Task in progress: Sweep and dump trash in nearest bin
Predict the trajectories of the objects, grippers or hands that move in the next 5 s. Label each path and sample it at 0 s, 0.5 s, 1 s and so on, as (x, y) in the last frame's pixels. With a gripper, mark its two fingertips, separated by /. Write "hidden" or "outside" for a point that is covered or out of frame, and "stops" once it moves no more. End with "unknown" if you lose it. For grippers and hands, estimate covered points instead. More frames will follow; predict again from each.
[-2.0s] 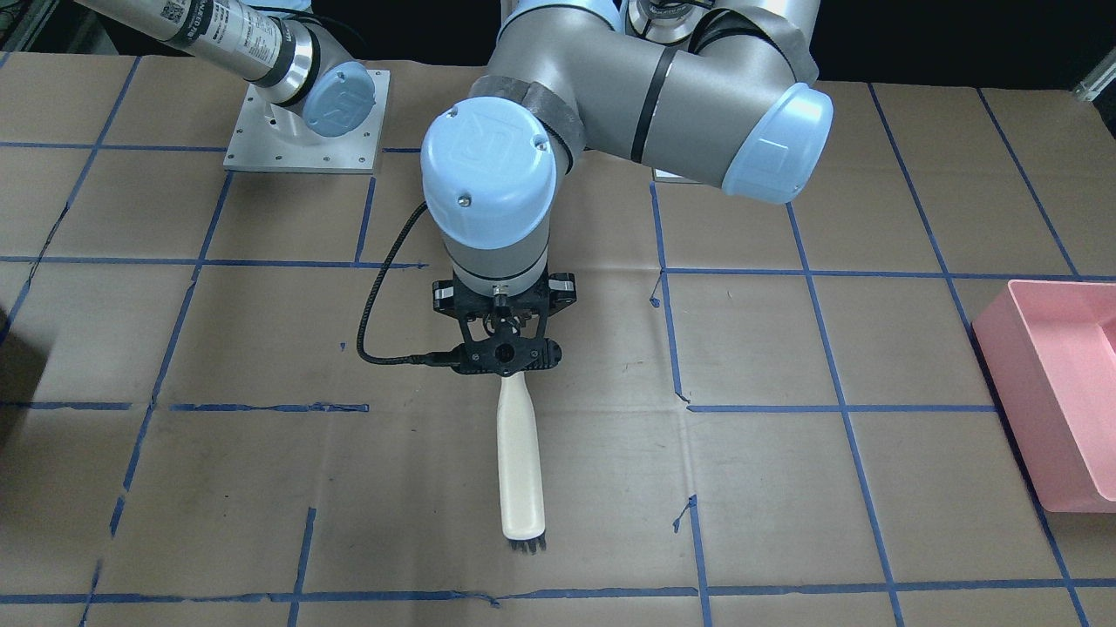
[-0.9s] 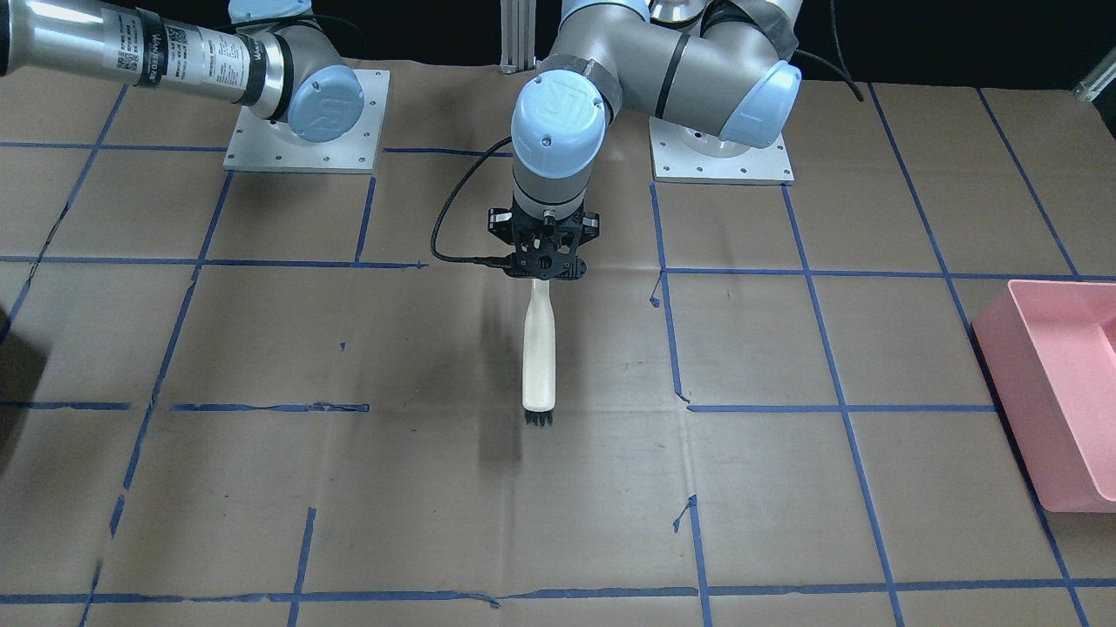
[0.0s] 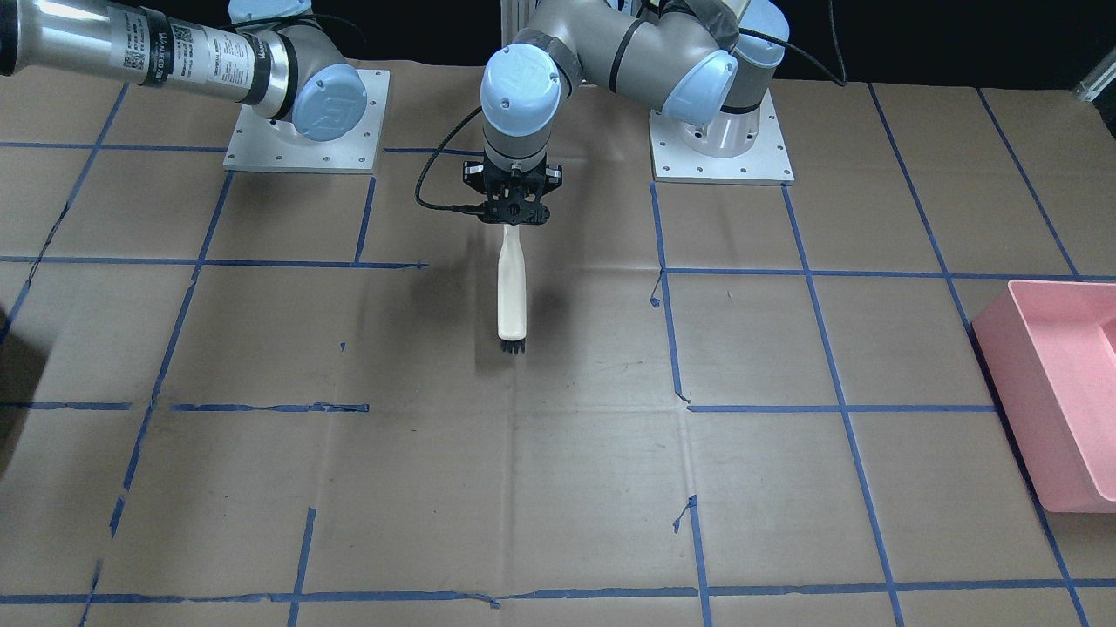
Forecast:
robot's left gripper: (521, 198)/(504, 197) (521, 191)/(505, 190) (522, 192)/(506, 191) (525, 195)/(502, 193) (532, 198)/(486, 194) (550, 212)/(492, 206) (612, 232)/(549, 230) (649, 228)/(585, 230) (685, 224)/(622, 232) (710, 206)/(641, 208) (719, 194)/(648, 194)

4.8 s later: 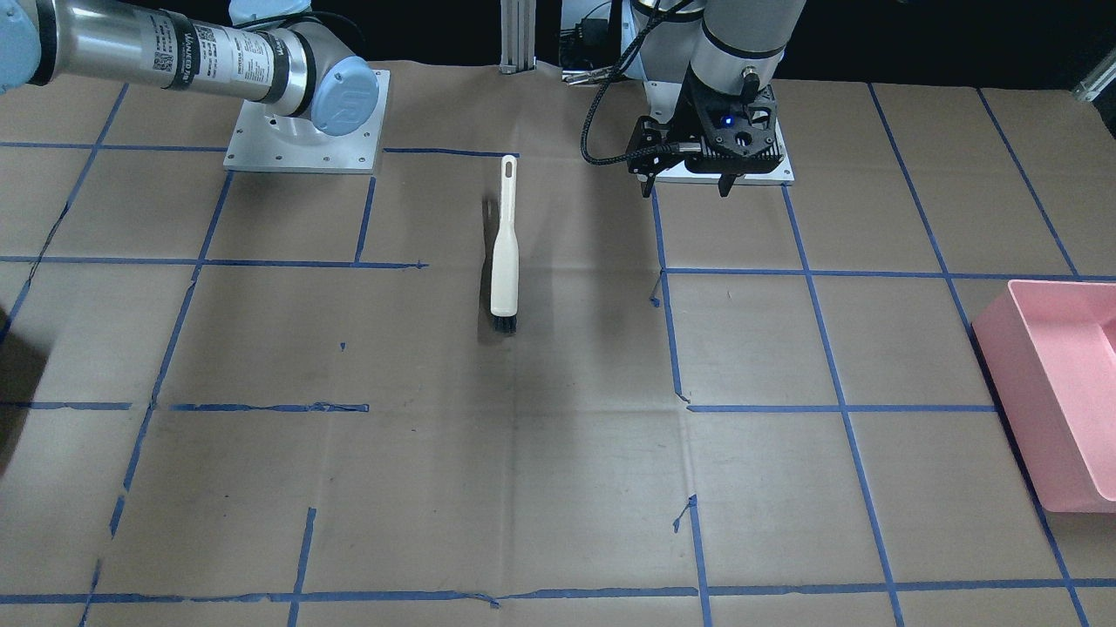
robot's left gripper: (718, 192)/(648, 193) (719, 197)/(649, 197) (721, 203)/(650, 203) (720, 201)/(649, 201) (714, 201)/(643, 202) (713, 200)/(642, 200) (709, 198)/(639, 198) (700, 198)/(632, 197) (688, 197)/(621, 196) stops

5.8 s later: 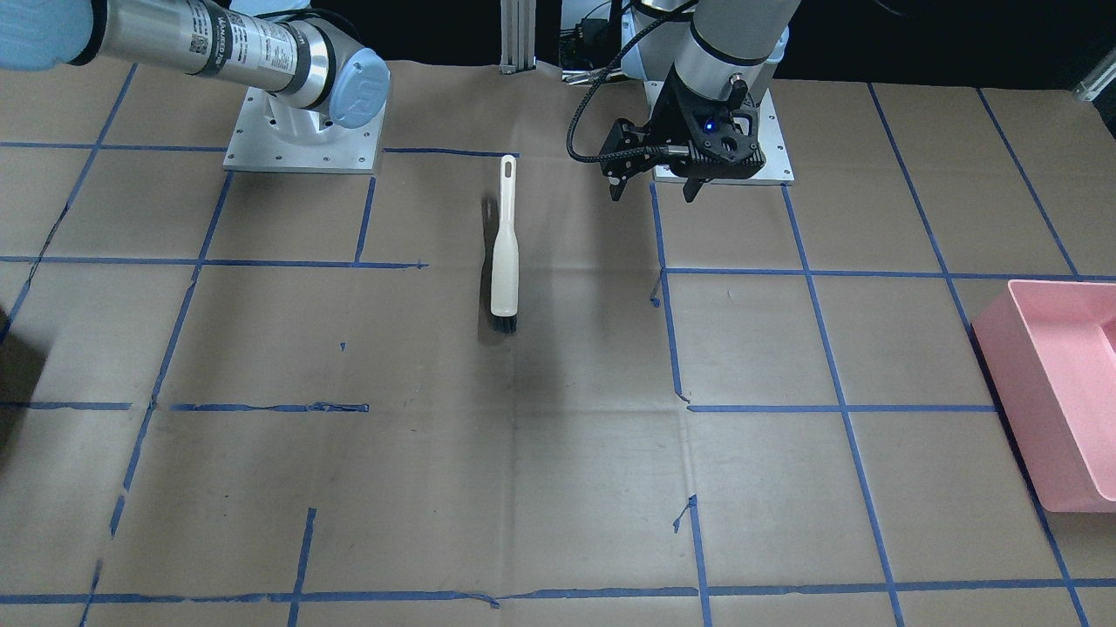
white dustpan: hidden hidden hidden hidden hidden hidden hidden (66, 411) (133, 446) (238, 491) (343, 491)
robot's right gripper: outside outside outside outside outside outside outside outside (108, 332)/(75, 341) (250, 384)/(219, 391) (405, 414)/(378, 419)

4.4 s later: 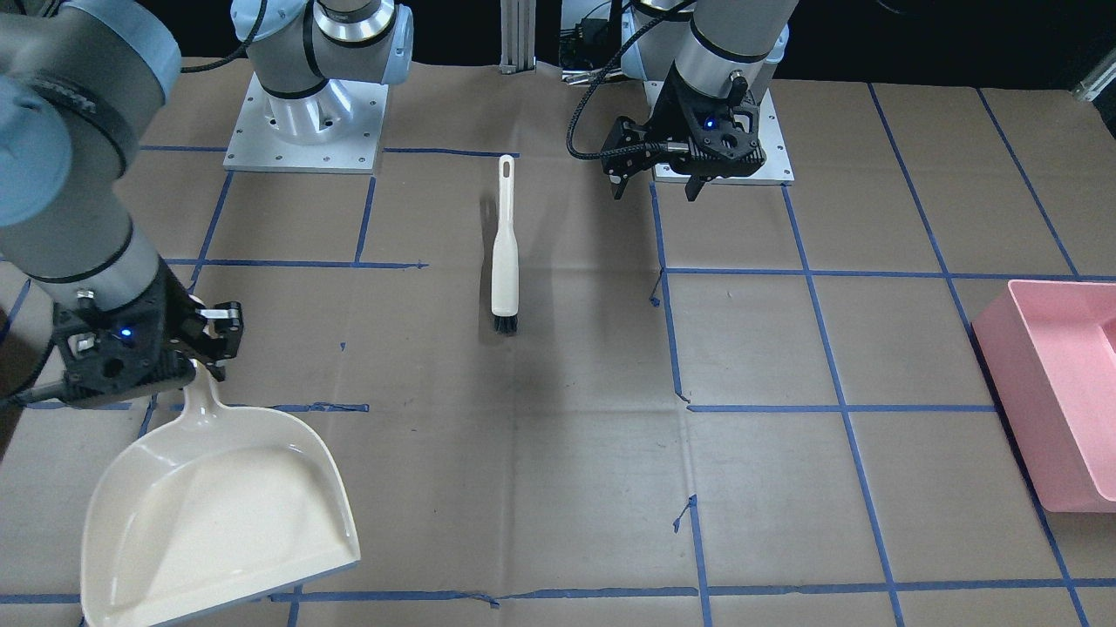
white dustpan: (216, 491) (321, 491) (425, 491) (487, 490) (497, 487) stops
robot's right gripper: (219, 374)/(187, 381) (378, 411)/(351, 417) (463, 410)/(438, 412) (501, 398)/(477, 399) (511, 403)/(488, 404) (511, 399)/(488, 400) (523, 402)/(473, 405) (523, 410)/(454, 413) (482, 408)/(406, 408) (392, 375)/(307, 378) (309, 328)/(217, 334)

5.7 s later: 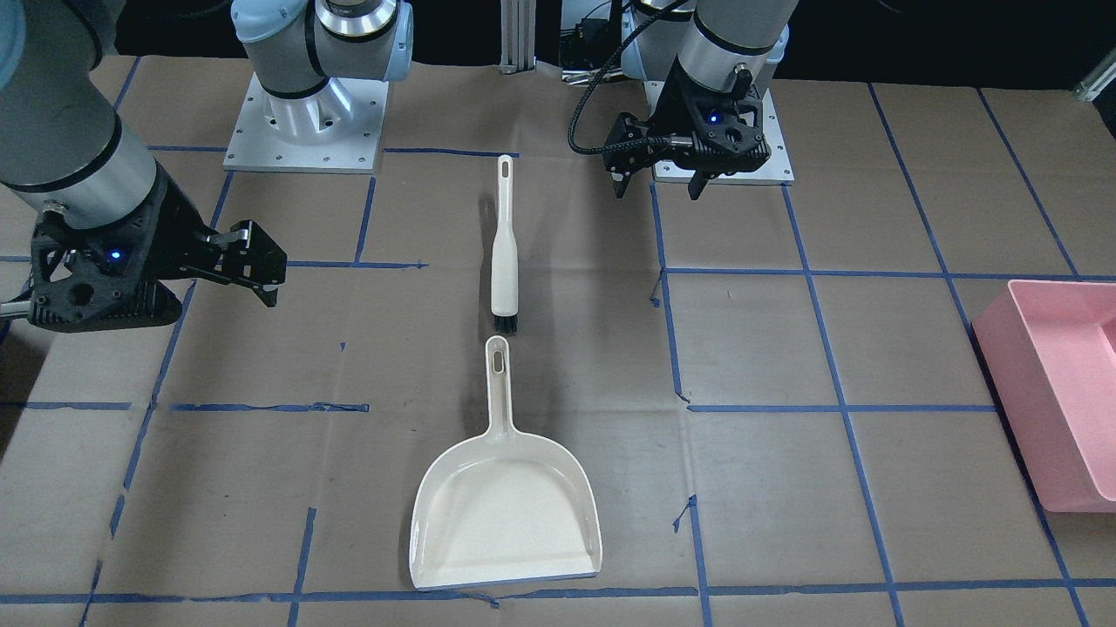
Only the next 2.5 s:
robot's right gripper: (271, 299)/(177, 307) (268, 271)/(175, 275) (316, 236)/(226, 236) (309, 220)/(221, 217) (293, 214)/(204, 209) (290, 215)/(200, 209)

